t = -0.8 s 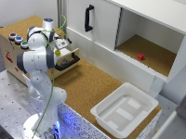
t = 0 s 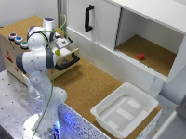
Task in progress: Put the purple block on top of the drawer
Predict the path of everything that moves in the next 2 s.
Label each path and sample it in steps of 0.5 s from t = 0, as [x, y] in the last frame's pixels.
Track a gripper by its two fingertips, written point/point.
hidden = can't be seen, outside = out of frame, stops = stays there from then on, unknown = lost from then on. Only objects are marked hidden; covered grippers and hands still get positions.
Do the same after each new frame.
gripper: [51, 51]/[48, 53] [49, 38]/[46, 40] [44, 30]/[41, 33] [42, 29]/[39, 32] [43, 32]/[40, 34]

